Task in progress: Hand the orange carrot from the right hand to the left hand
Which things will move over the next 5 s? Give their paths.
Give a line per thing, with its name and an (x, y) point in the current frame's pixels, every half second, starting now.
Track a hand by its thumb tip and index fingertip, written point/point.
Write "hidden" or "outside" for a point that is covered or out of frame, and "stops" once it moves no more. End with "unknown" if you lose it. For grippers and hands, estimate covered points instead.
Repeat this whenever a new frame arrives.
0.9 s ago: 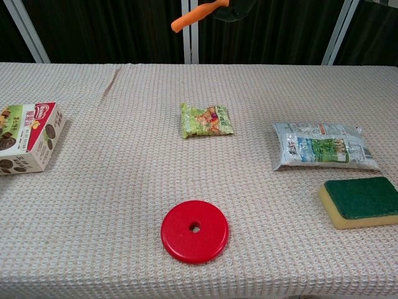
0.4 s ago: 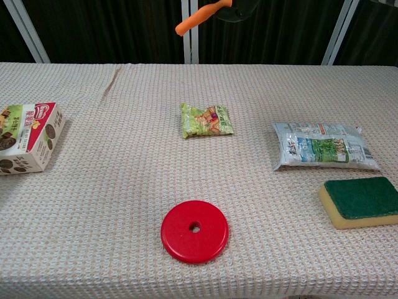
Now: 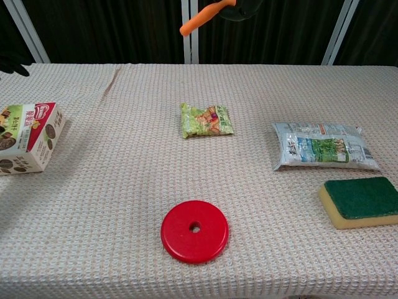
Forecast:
orange carrot: (206, 14) (203, 21) (198, 29) (183, 39) (172, 47) (162, 53) (159, 58) (160, 60) (158, 62) stops
left robot hand: (4, 130)/(30, 64) (56, 109)/(75, 67) (103, 87)/(113, 61) (131, 87)/(139, 67) (144, 81)/(147, 65) (147, 80)/(148, 64) (144, 82)/(143, 69) (145, 83)/(144, 69) (147, 83)/(144, 69) (145, 80)/(142, 68) (143, 78)/(141, 67)
right robot hand: (221, 12)/(224, 4) (216, 18)/(218, 10) (211, 26)/(212, 16) (195, 36)/(196, 26) (185, 43)/(184, 34) (174, 49)/(175, 41) (171, 54)/(172, 47) (171, 57)/(172, 50) (168, 60)/(169, 52) stops

